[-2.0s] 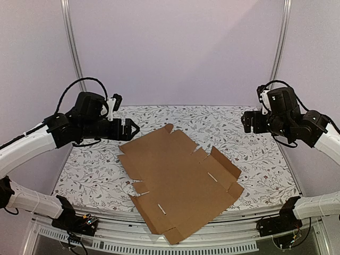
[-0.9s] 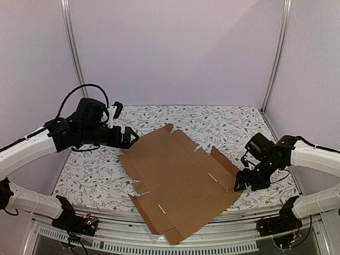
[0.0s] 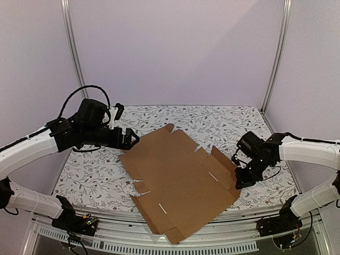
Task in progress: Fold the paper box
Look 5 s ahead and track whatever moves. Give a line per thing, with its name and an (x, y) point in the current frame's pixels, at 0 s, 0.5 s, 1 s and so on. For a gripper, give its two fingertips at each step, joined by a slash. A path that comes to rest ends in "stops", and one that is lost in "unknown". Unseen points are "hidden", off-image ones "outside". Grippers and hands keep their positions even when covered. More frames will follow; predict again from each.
brown cardboard box: (178, 179) (174, 157) (156, 162) (162, 165) (159, 156) (158, 160) stops
robot's left gripper: (119, 137)/(138, 139) (114, 134)/(133, 136) (104, 129)/(124, 132) (104, 130)/(124, 134) (105, 134)/(125, 137) (107, 137)/(126, 140) (113, 140)/(132, 142) (118, 141)/(138, 143) (120, 141)/(140, 143) (118, 139)/(137, 141) (118, 139)/(137, 141)
robot's right gripper: (237, 188)/(237, 187) (225, 164)/(225, 164) (212, 154)/(212, 153) (213, 135)/(213, 135) (207, 127)/(207, 127) (206, 128)/(208, 117) (213, 126)/(225, 120) (215, 171)/(225, 172) (210, 188)/(221, 194) (202, 189)/(209, 196) (207, 189)/(211, 195)

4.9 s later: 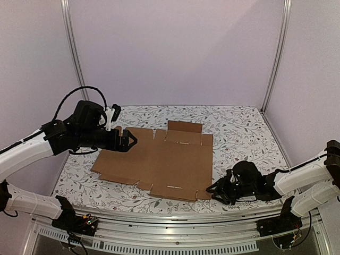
brown cardboard box: (158, 160) (158, 160) (157, 160) (155, 156) (154, 153) (159, 154) (166, 157) (169, 161) stops
robot's left gripper: (118, 139)/(137, 141) (117, 140)/(136, 141) (117, 140)/(136, 141) (117, 140)/(136, 142) (112, 136)/(132, 139) (111, 131)/(131, 135) (119, 126)/(140, 132) (135, 117)/(153, 126) (139, 117)/(153, 124) (147, 115)/(155, 120) (154, 115)/(156, 116)
robot's right gripper: (207, 190)/(212, 196) (204, 189)/(208, 195) (208, 193)/(209, 194) (209, 188)/(209, 188) (204, 166)/(204, 166) (212, 145)/(212, 145) (223, 147)/(224, 147) (227, 137)/(227, 137) (227, 137)/(227, 137) (225, 138)/(225, 138) (224, 137)/(224, 136)

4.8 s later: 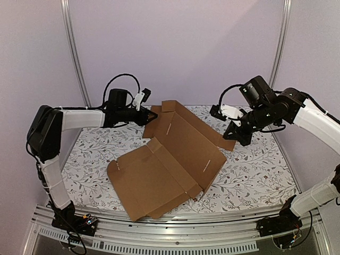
brown cardboard box: (170, 162) (172, 162) (181, 159) (184, 177) (183, 180) (182, 180) (181, 181) (179, 180) (176, 180) (174, 178) (173, 173)
robot's left gripper: (152, 113)/(156, 116) (153, 115)/(153, 115) (147, 119)/(147, 119) (148, 134)/(148, 134) (145, 137)/(145, 137) (144, 138)/(144, 138) (141, 138)/(141, 138) (140, 137)/(140, 137) (139, 137)/(140, 137) (129, 119)/(137, 119) (140, 104)/(142, 103)
robot's right gripper: (224, 137)/(224, 137) (223, 131)/(225, 126) (226, 120)/(234, 110) (224, 122)/(234, 110) (210, 129)/(219, 115) (208, 133)/(214, 123) (211, 135)/(214, 130) (213, 135)/(214, 133) (213, 137)/(213, 136) (208, 136)/(208, 136) (209, 131)/(210, 130)

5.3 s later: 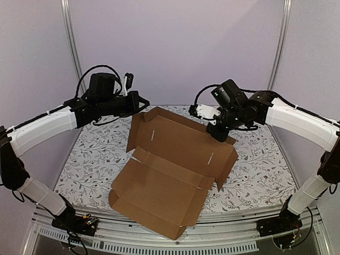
brown cardboard box: (172, 171) (170, 169) (168, 167) (168, 167) (167, 167) (167, 170) (168, 177) (168, 178) (168, 180) (169, 183) (171, 183)
robot's left gripper: (148, 104)/(148, 104) (152, 111)/(152, 111) (158, 113)/(158, 113) (161, 112)/(161, 112) (151, 122)/(151, 122) (137, 135)/(138, 134) (131, 142)/(132, 142) (135, 147)/(136, 147) (135, 153)/(136, 153) (134, 157)/(135, 157) (137, 162)/(137, 162)
robot's right gripper: (208, 131)/(208, 130) (208, 130)/(208, 130) (206, 129)/(207, 129) (203, 132)/(203, 132) (204, 131)/(205, 131) (203, 137)/(203, 137) (206, 140)/(206, 140) (208, 141)/(208, 141) stops

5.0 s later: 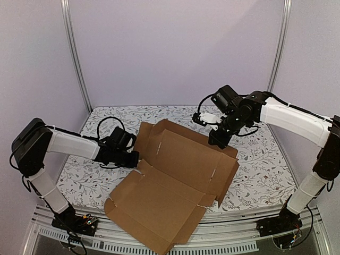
brown cardboard box: (172, 183) (172, 183) (171, 183) (170, 183) (170, 183) (172, 182) (178, 186) (180, 187) (180, 187) (180, 189) (179, 192)
robot's left gripper: (138, 162)/(138, 162) (144, 162)/(144, 162) (151, 168)/(151, 168) (153, 174)/(153, 174) (143, 155)/(143, 155) (115, 132)/(115, 132) (114, 142)/(115, 142) (127, 151)/(129, 151) (130, 154)/(133, 155) (134, 159)/(136, 159) (134, 161)/(138, 163)
robot's right gripper: (209, 143)/(210, 143) (210, 143)/(210, 143) (209, 143)/(210, 143) (210, 145)/(210, 145) (212, 144)/(212, 143) (206, 141)/(207, 140) (202, 135)/(202, 135) (200, 138)/(200, 138) (200, 137)/(200, 137) (200, 142)/(200, 142) (199, 144)/(199, 144)

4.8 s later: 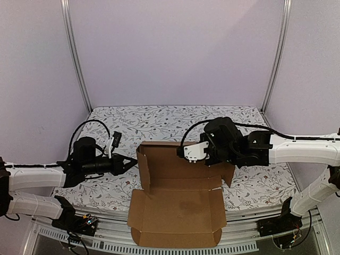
brown cardboard box: (180, 191) (179, 192) (176, 194) (173, 196) (171, 196) (169, 195) (168, 194) (168, 192) stops
robot's left gripper: (134, 161)/(137, 162) (133, 161)/(137, 164) (135, 162)/(140, 165) (137, 163)/(143, 167) (138, 162)/(146, 166) (141, 160)/(147, 163) (142, 160)/(144, 161) (142, 160)/(149, 163) (143, 162)/(152, 166) (146, 159)/(154, 163) (148, 158)/(157, 163)
robot's right gripper: (199, 144)/(199, 143) (199, 144)/(199, 144) (198, 148)/(198, 148) (197, 152)/(197, 152) (197, 154)/(197, 153) (196, 154)/(196, 154) (196, 154)/(196, 154) (195, 154)/(195, 154) (194, 155)/(194, 155) (196, 155)/(196, 154) (198, 153)/(199, 152)

